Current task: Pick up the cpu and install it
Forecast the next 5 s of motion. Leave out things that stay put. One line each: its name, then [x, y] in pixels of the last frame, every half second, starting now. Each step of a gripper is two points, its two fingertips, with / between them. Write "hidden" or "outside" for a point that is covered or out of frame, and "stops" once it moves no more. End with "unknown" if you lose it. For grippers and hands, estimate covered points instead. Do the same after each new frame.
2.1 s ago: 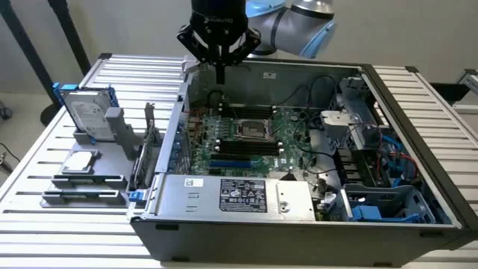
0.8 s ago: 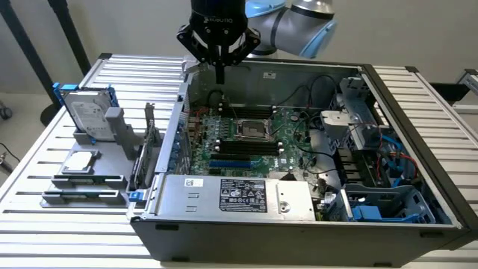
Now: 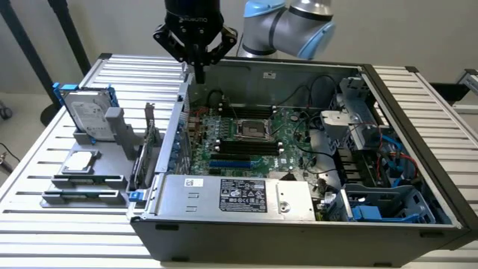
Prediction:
gripper: [203, 82]/[203, 82] [191, 82]/[190, 82] [178, 83]/[178, 83] [165, 83]/[165, 83] [153, 83]/[152, 83] [140, 84]/[140, 84] [128, 85]/[127, 85] [115, 86]/[115, 86] [103, 88]/[103, 88] [91, 90]/[91, 90] [79, 91]/[79, 91]

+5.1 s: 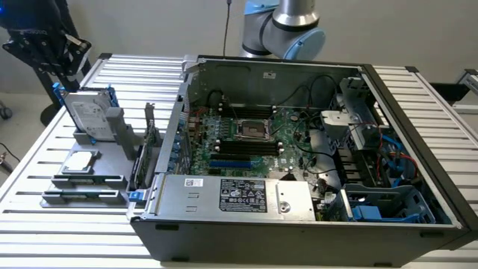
gripper: [77, 91]/[77, 91] [67, 93]/[67, 93] [62, 94]/[62, 94] [59, 96]/[59, 96] [56, 96]/[56, 96] [55, 97]/[55, 97] [56, 96]/[55, 96] [56, 96]/[55, 96] [56, 96]/[55, 96] [56, 97]/[55, 97] [63, 96]/[48, 96]

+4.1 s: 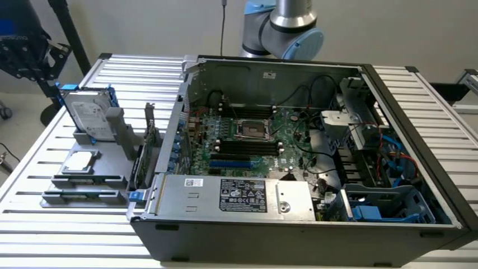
gripper: [56, 96]/[55, 96] [58, 97]/[53, 97] [63, 96]/[47, 96] [70, 98]/[42, 98] [73, 102]/[41, 102] [75, 107]/[43, 107] [76, 111]/[44, 112] [77, 116]/[47, 116] [78, 119]/[48, 119] [78, 123]/[48, 123] [78, 126]/[49, 126]

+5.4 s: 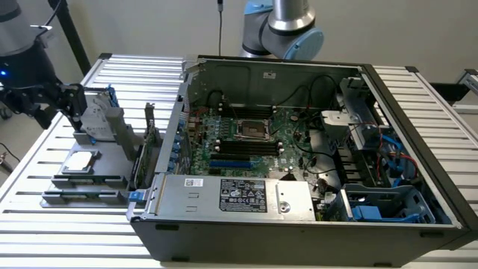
gripper: [79, 129]/[50, 128] [81, 133]/[52, 132] [82, 136]/[54, 136] [84, 139]/[56, 139] [86, 142]/[58, 142] [87, 145]/[60, 145] [89, 148]/[62, 148] [89, 149]/[63, 150] [90, 151]/[63, 151] [90, 153]/[63, 154] [91, 156]/[64, 156]

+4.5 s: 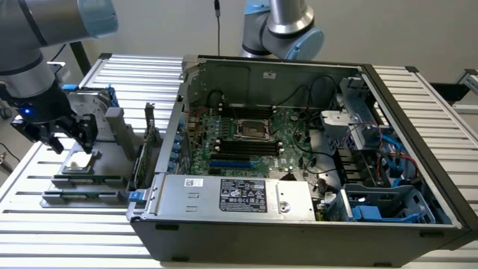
gripper: [90, 153]/[63, 154] [91, 156]/[64, 156] [92, 158]/[65, 158] [93, 159]/[66, 159] stops

